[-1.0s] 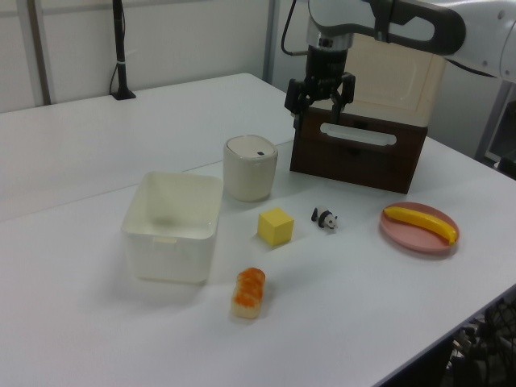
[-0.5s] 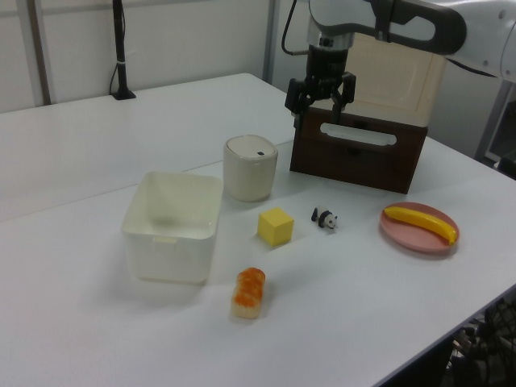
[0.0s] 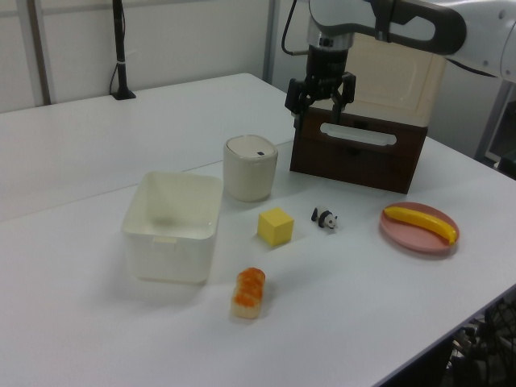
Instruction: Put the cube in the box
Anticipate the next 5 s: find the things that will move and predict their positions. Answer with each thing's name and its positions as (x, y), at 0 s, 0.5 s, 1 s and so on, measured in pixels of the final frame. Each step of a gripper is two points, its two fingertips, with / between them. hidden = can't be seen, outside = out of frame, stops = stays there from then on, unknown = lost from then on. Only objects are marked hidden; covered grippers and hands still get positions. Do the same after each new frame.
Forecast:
gripper: (333, 123)/(299, 129) (334, 123)/(300, 129) (334, 123)/(300, 129) (334, 124)/(300, 130) (333, 126)/(300, 133) (333, 129)/(300, 136) (331, 136)/(298, 144) (323, 153)/(292, 163) (311, 181)/(283, 193) (299, 197)/(271, 210) (289, 214)/(263, 228)

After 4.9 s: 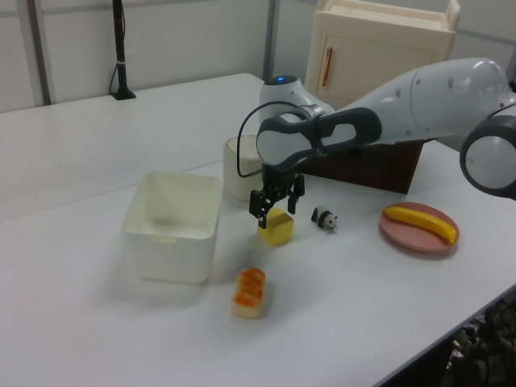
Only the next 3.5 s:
yellow cube: (275, 227) (273, 224) (263, 185) (232, 161) (193, 184) (169, 219) (161, 234) (161, 234)
gripper: (290, 213)/(264, 226) (283, 223)/(267, 232) (276, 186)/(260, 193) (242, 159)/(224, 164) (196, 178)/(176, 182) (196, 195)/(163, 203) (236, 164)/(202, 168) (304, 133)/(270, 136)

